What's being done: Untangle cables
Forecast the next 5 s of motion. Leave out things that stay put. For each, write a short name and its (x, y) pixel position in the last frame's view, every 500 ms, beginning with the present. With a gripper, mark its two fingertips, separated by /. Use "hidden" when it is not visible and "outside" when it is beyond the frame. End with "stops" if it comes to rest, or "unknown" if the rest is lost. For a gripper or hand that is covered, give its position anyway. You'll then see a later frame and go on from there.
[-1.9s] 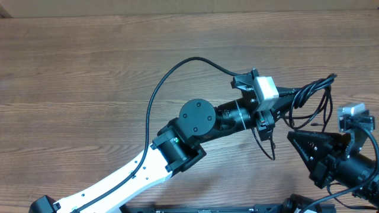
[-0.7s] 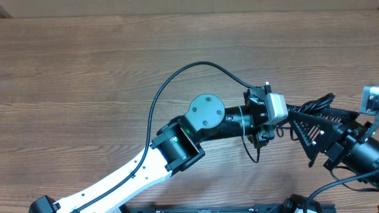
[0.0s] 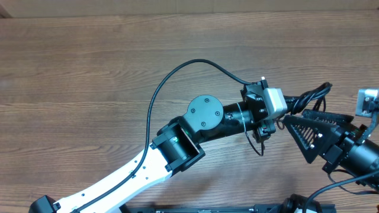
tangled black cable bundle: (303, 108) (303, 109) (302, 114) (303, 119) (303, 122) (302, 121) (304, 122) (302, 131) (293, 137) (285, 143) (272, 141)
robot's left gripper: (304, 102)/(304, 102) (303, 102)/(303, 103) (304, 106)/(304, 106) (305, 111)/(305, 111) (307, 119)/(307, 120) (305, 114)/(305, 114) (306, 115)/(306, 116) (309, 128)/(309, 128) (306, 148)/(306, 148) (286, 140)/(286, 140) (278, 148)/(277, 148)
robot's right gripper: (286, 118)/(302, 112) (289, 116)/(301, 110) (295, 111)/(303, 108) (294, 111)/(304, 107) (293, 112)/(303, 108) (292, 106)/(300, 103) (292, 104)/(301, 101) (295, 95)/(303, 93) (301, 85)/(308, 82) (312, 71)/(321, 72) (312, 63)/(322, 63)

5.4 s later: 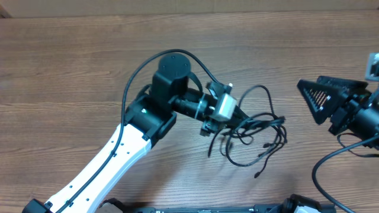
tangled black cable bundle: (256, 131) (259, 135) (267, 137) (274, 142) (280, 146) (286, 153) (293, 159) (295, 154) (284, 138) (278, 130) (274, 123)
robot's left gripper: (256, 128)/(256, 128) (259, 131)/(259, 131) (264, 128)/(264, 128) (280, 145)/(280, 145) (279, 146)/(279, 146) (288, 166)/(288, 166) (291, 172)/(291, 172) (293, 163)/(293, 163) (286, 146)/(286, 146) (280, 134)/(280, 134) (275, 126)/(275, 126)
robot's right gripper: (299, 85)/(315, 80) (280, 117)/(299, 97) (275, 128)/(293, 100) (285, 112)/(285, 112) (287, 105)/(287, 105) (290, 98)/(290, 98) (292, 94)/(292, 93) (287, 103)/(295, 89) (277, 121)/(300, 83) (278, 118)/(305, 87) (290, 105)/(310, 93)

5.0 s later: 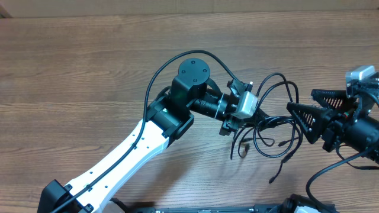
tangled black cable bundle: (274, 123) (279, 129) (282, 128) (283, 126) (284, 125) (283, 124) (278, 127) (278, 124) (277, 117) (278, 115) (281, 118)
robot's left gripper: (275, 126)/(275, 126) (281, 126)/(281, 126) (283, 125)/(283, 126) (281, 128)/(281, 128) (279, 130)/(279, 131) (277, 133)/(277, 133) (275, 136)/(275, 136) (273, 132)/(273, 132) (275, 126)/(275, 126) (278, 122)/(278, 122) (279, 124)/(279, 124)
robot's right gripper: (290, 105)/(310, 93) (292, 109)/(303, 102) (297, 106)/(297, 106) (299, 93)/(299, 93) (302, 86)/(302, 86) (307, 75)/(307, 75) (295, 85)/(321, 61) (293, 90)/(329, 68) (301, 94)/(320, 85) (303, 101)/(303, 101) (297, 103)/(308, 98)

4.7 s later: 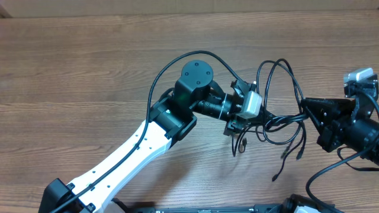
tangled black cable bundle: (278, 115) (283, 120) (286, 122) (288, 119) (289, 117) (290, 123) (295, 135) (294, 148) (291, 153) (282, 137) (278, 127)
robot's left gripper: (279, 123)/(279, 124) (279, 124)/(279, 124) (285, 131)/(285, 131) (284, 131)/(284, 131) (282, 134)/(282, 134) (281, 151)/(281, 151) (288, 170)/(288, 170) (288, 174)/(288, 174) (286, 170)/(286, 170) (274, 144)/(274, 144) (275, 143)/(274, 143)
robot's right gripper: (303, 101)/(303, 101) (295, 104)/(309, 97) (301, 99)/(302, 99) (306, 86)/(306, 86) (317, 61)/(317, 61) (325, 48)/(325, 48) (324, 47)/(324, 47) (349, 36)/(360, 33) (329, 56)/(377, 49) (299, 85)/(331, 80) (291, 94)/(312, 87)

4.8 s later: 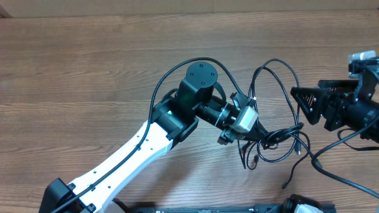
tangled black cable bundle: (277, 127) (279, 127) (280, 127) (281, 127) (281, 127) (284, 131) (289, 136) (290, 134) (287, 128) (284, 122) (285, 114)
robot's left gripper: (274, 144)/(274, 144) (277, 143)/(277, 143) (279, 140)/(279, 140) (278, 142)/(278, 143) (277, 143)/(277, 143) (280, 148)/(280, 148) (285, 158)/(285, 158) (289, 170)/(289, 170) (288, 152)/(288, 152) (282, 132)/(282, 132) (288, 122)/(288, 122)
robot's right gripper: (293, 91)/(316, 84) (298, 93)/(301, 92) (299, 89)/(299, 89) (288, 93)/(305, 91) (291, 91)/(297, 90) (298, 79)/(298, 79) (308, 66)/(308, 66) (315, 56)/(315, 56) (302, 68)/(330, 76) (301, 103)/(334, 105) (292, 129)/(322, 132)

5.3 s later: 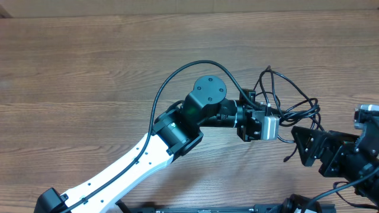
tangled black cable bundle: (290, 108) (285, 108) (285, 111) (276, 100) (273, 93) (280, 112) (285, 124) (290, 130) (290, 121) (277, 117) (256, 133)
robot's left gripper: (290, 116)/(290, 116) (288, 117)/(288, 117) (275, 110)/(275, 110) (255, 88)/(255, 88) (253, 86)/(254, 87) (267, 105)/(267, 105) (278, 115)/(278, 115) (290, 124)/(290, 124) (286, 111)/(286, 111) (275, 99)/(275, 99) (240, 94)/(240, 94)
robot's right gripper: (296, 130)/(328, 133) (305, 133)/(341, 140) (304, 135)/(340, 144) (308, 134)/(344, 146) (299, 128)/(333, 138) (281, 131)/(309, 128) (281, 128)/(309, 122) (289, 128)/(321, 128) (294, 128)/(329, 131) (298, 116)/(336, 112) (286, 126)/(324, 101)

